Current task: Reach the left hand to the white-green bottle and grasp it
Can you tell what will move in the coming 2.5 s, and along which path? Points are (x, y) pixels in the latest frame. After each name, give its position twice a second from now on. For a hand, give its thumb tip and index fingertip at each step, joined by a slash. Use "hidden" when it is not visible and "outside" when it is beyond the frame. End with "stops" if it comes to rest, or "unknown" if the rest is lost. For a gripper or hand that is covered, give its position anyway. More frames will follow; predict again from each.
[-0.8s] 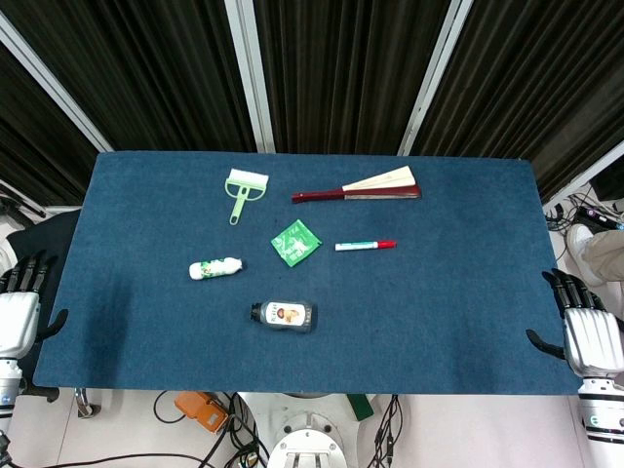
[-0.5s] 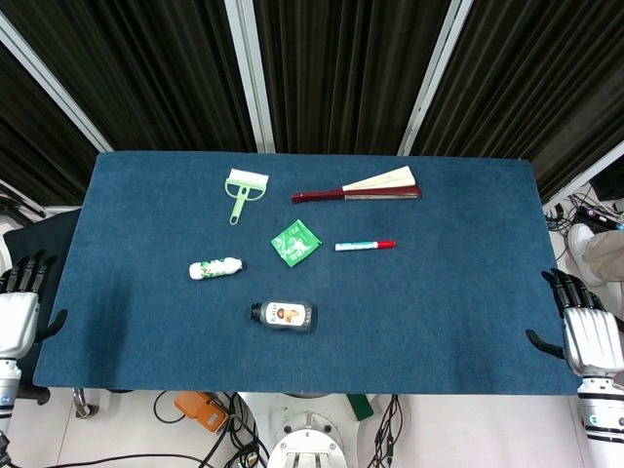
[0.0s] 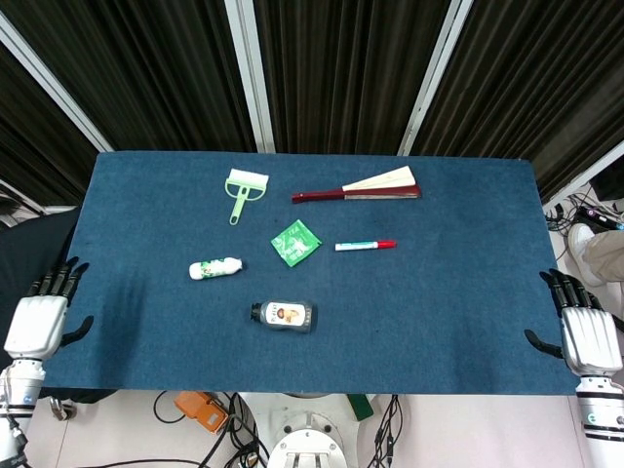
left robot hand: (91, 317)/(88, 264) (157, 306)/(163, 256) (191, 296)/(202, 251) (207, 287)/(217, 254) (217, 286)/(225, 262) (212, 276)/(216, 256)

